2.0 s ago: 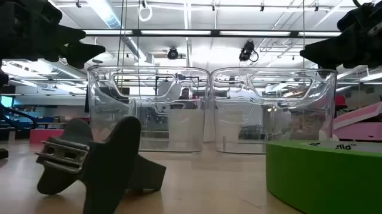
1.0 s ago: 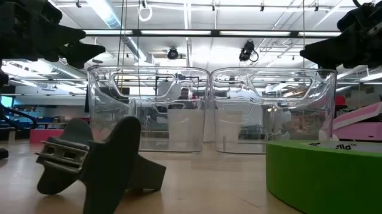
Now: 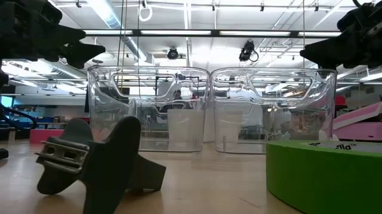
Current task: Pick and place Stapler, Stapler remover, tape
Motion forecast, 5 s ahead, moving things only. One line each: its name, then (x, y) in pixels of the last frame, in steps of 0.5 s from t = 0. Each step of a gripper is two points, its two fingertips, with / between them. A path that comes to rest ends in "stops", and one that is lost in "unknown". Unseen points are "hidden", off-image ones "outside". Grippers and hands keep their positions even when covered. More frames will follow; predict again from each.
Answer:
pink stapler: (360, 124) (360, 124) (360, 124) (360, 124) (360, 124) (360, 124) (360, 124) (360, 124) (359, 121) (356, 114) (330, 77)
robot's right gripper: (304, 50)/(300, 55) (304, 50)/(300, 55) (303, 48)/(299, 52) (310, 3)/(306, 10) (309, 40)/(309, 45) (342, 68)/(349, 73) (348, 93)/(365, 97) (352, 116)/(370, 120) (354, 138)/(373, 140) (365, 139)/(373, 141) (314, 64)/(320, 68)

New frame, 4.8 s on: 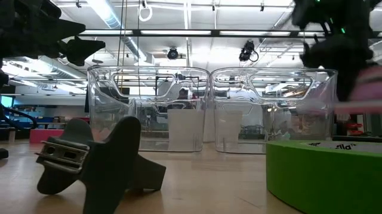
pink stapler: (347, 93) (303, 53) (278, 73) (261, 84) (259, 93) (261, 107) (261, 120) (258, 124) stops
clear plastic bin: (273, 110) (273, 110) (274, 110) (273, 110) (275, 110) (279, 110) (282, 110) stops
robot's left gripper: (103, 43)/(85, 28) (103, 43)/(85, 28) (103, 43)/(85, 28) (103, 43)/(85, 28) (103, 43)/(85, 28) (103, 43)/(85, 28) (103, 43)/(85, 28) (103, 44)/(85, 24) (105, 41)/(92, 13) (104, 25)/outside outside
robot's right gripper: (340, 99)/(346, 102) (292, 63)/(297, 68) (260, 86)/(265, 90) (254, 94)/(259, 98) (246, 92)/(251, 97) (256, 111)/(261, 114) (242, 106)/(254, 114) (217, 84)/(227, 94) (214, 78)/(220, 86) (220, 83)/(224, 88) (232, 90)/(236, 93)

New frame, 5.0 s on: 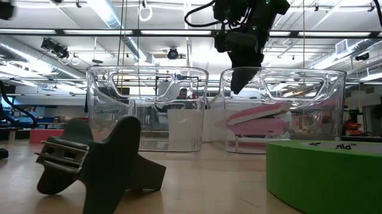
black stapler: (1, 153) (1, 153) (1, 153) (2, 149) (3, 127) (38, 51) (107, 1) (146, 6) (159, 8) (164, 7) (170, 4)
robot's left gripper: outside outside outside outside outside outside outside (136, 13)/(139, 4) (140, 18)/(143, 9) (147, 13)/(150, 3) (149, 12)/(152, 2)
robot's right gripper: (232, 90)/(236, 93) (236, 91)/(238, 93) (237, 91)/(238, 93) (236, 91)/(236, 93) (232, 90)/(233, 92) (231, 89)/(232, 91) (201, 68)/(203, 75) (190, 52)/(190, 61) (199, 11)/(193, 26) outside outside

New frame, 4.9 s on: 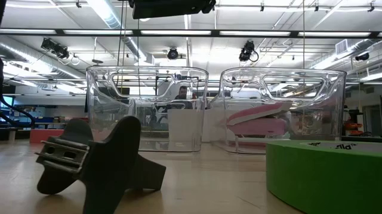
black stapler: (169, 4) (171, 4) (172, 3) (177, 11) (202, 21) (245, 30) (257, 41) (262, 52) (263, 74) (263, 90) (266, 110)
robot's left gripper: (150, 12)/(153, 2) (156, 9)/outside (156, 10)/outside (158, 11)/outside (153, 13)/(157, 1) (153, 11)/outside (155, 12)/(158, 1) (157, 13)/(161, 3) (159, 12)/(163, 2) stops
robot's right gripper: outside outside outside outside outside/(200, 6) (242, 10)/(240, 16) (254, 42)/(256, 47) (255, 41)/(257, 46) (252, 56)/(254, 61) (250, 71)/(254, 76) (250, 70)/(257, 81)

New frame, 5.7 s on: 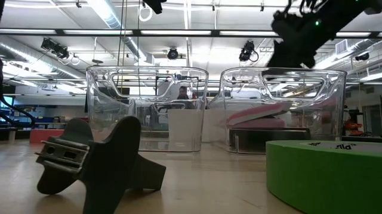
robot's right gripper: (262, 77)/(267, 79) (278, 99)/(289, 98) (274, 121)/(289, 118) (270, 135)/(286, 133) (275, 140)/(281, 138) (277, 138)/(277, 138) (305, 128)/(306, 128) (311, 126)/(318, 124) (341, 128)/(348, 123) (339, 138)/(345, 132) (340, 142)/(341, 140)

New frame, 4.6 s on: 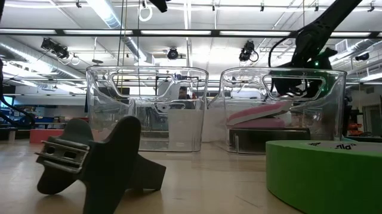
teal staple remover: (340, 139) (337, 138) (303, 116) (262, 86) (219, 81) (202, 83) hidden hidden hidden hidden hidden
robot's left gripper: (165, 10)/(170, 0) (164, 10)/(169, 1) (165, 10)/(169, 1) (164, 10)/(168, 1) (165, 11)/(169, 2) (163, 10)/(166, 1) (162, 10)/(166, 1) (159, 10)/(162, 2) (154, 12)/(157, 6) stops
robot's right gripper: (340, 141)/(346, 135) (339, 141)/(340, 141) (312, 120)/(312, 120) (253, 84)/(253, 84) (207, 62)/(207, 62) (203, 87)/(203, 87) (204, 89)/(208, 91) (258, 90)/(260, 90) (292, 105)/(293, 101) (289, 122)/(289, 115) (292, 128)/(292, 120)

